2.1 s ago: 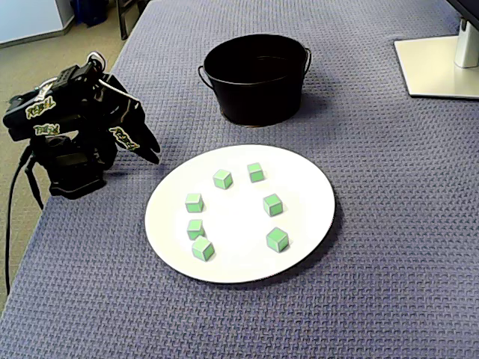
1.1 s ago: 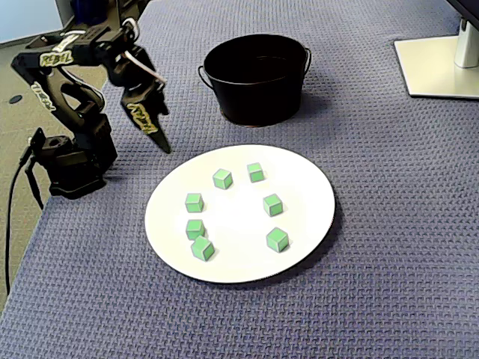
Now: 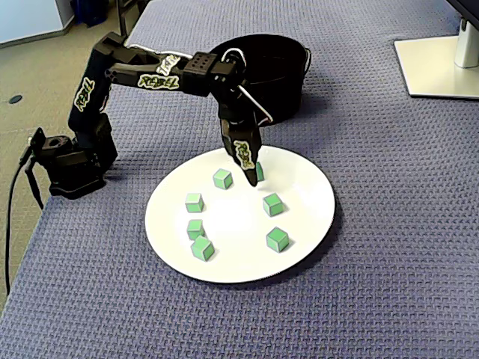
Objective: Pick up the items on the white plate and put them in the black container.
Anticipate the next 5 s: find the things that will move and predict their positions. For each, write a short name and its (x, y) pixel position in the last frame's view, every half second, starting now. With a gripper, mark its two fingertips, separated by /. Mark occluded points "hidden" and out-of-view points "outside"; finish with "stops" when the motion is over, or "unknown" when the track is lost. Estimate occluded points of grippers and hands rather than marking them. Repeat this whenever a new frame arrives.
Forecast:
green cube: (255, 172) (257, 177) (277, 46) (261, 29) (259, 59) (257, 79) stops
green cube: (223, 179) (223, 179) (223, 179) (223, 179) (223, 179) (223, 179) (223, 179) (223, 179) (222, 179) (222, 179) (227, 148)
gripper: (259, 187)/(261, 164) (260, 189)/(260, 187) (290, 83)/(291, 81) (261, 7)/(261, 5) (258, 62)/(263, 54) (228, 29)/(246, 0) (239, 122)/(262, 97) (218, 173)/(245, 152) (212, 189)/(240, 170) (216, 196)/(232, 185) (222, 195)/(224, 194)

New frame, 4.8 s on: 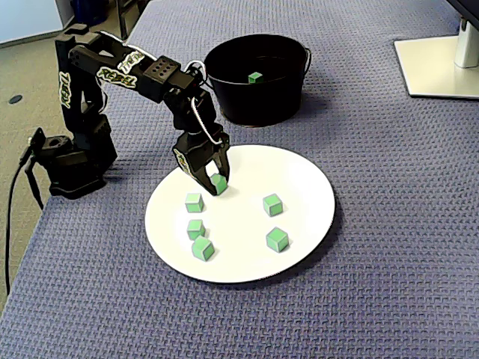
green cube: (218, 184) (240, 95) (252, 2) (263, 70) hidden hidden hidden hidden hidden hidden hidden
green cube: (194, 203) (194, 203) (194, 203) (194, 203) (194, 203) (194, 203) (194, 203) (194, 203) (194, 203) (207, 98) (237, 20)
gripper: (216, 198)/(219, 196) (240, 114)/(243, 112) (259, 16)/(260, 14) (263, 72)/(268, 64) (214, 43)/(221, 25) (189, 163)/(196, 142) (185, 204)/(195, 180) (194, 216)/(205, 194) (194, 216)/(195, 214) (211, 134)/(213, 132) outside

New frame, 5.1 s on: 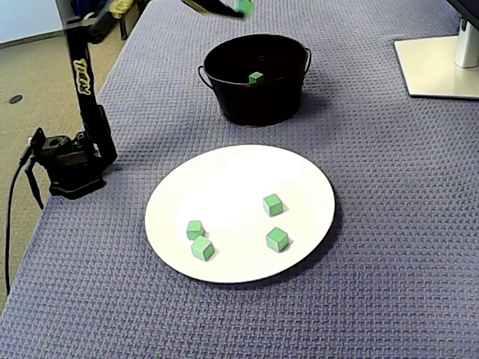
green cube: (195, 230) (195, 230) (195, 230) (195, 230) (195, 230) (195, 230) (195, 230) (195, 200) (201, 161) (227, 107) (249, 64)
gripper: (242, 14)/(243, 12) (247, 91)/(253, 86) (211, 45)/(249, 10) (161, 205)/(212, 206) (165, 232)/(213, 235) (173, 238)/(201, 239) (180, 240)/(201, 241) (182, 236)/(185, 236) (193, 154)/(196, 153) outside (250, 80)/(251, 78)

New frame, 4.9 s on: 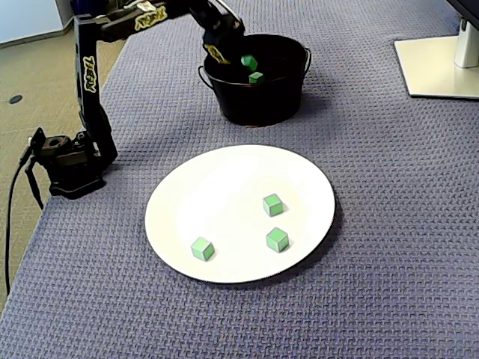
green cube: (203, 248) (203, 248) (203, 248) (203, 248) (203, 248) (203, 248) (197, 246) (197, 215) (208, 1) (245, 4) hidden
gripper: (249, 70)/(250, 68) (240, 70)/(251, 50) (197, 125)/(232, 97) (169, 229)/(196, 246) (178, 244)/(206, 270) (183, 249)/(201, 266) (186, 245)/(191, 250) (187, 229)/(190, 230) outside (260, 32)/(260, 29) (259, 59)/(260, 34)

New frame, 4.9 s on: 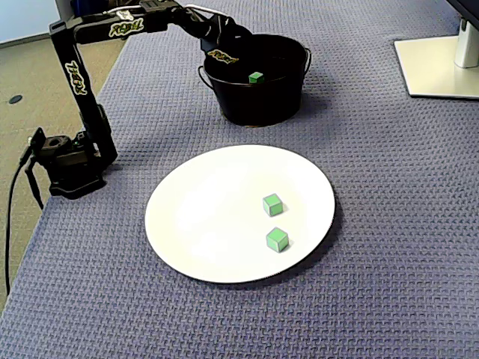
green cube: (272, 205) (272, 205) (272, 205) (272, 205) (272, 205) (274, 207) (270, 119) (263, 0) (245, 37) hidden hidden
gripper: (262, 62)/(262, 44) (261, 54)/(265, 38) (246, 150)/(247, 136) (274, 204)/(274, 188) (282, 217)/(282, 201) (283, 216)/(283, 214) (286, 183)/(287, 181) outside (251, 20)/(251, 18) (248, 61)/(252, 37) (227, 27)/outside

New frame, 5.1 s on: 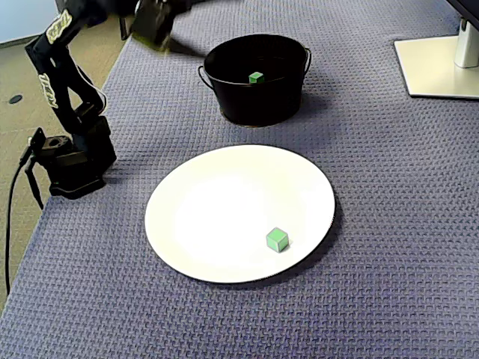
green cube: (277, 239) (277, 239) (277, 239) (277, 239) (276, 240) (263, 212) (235, 80) (243, 67) (245, 71) (238, 85) (238, 85)
gripper: (217, 55)/(247, 9) (204, 222)/(248, 197) (246, 255)/(283, 231) (270, 255)/(300, 233) (270, 259)/(278, 253) (265, 248)/(268, 247) (238, 54)/(239, 51) (251, 8)/(251, 6) (261, 61)/(260, 48) (236, 29)/(236, 4) (187, 125)/(191, 108)

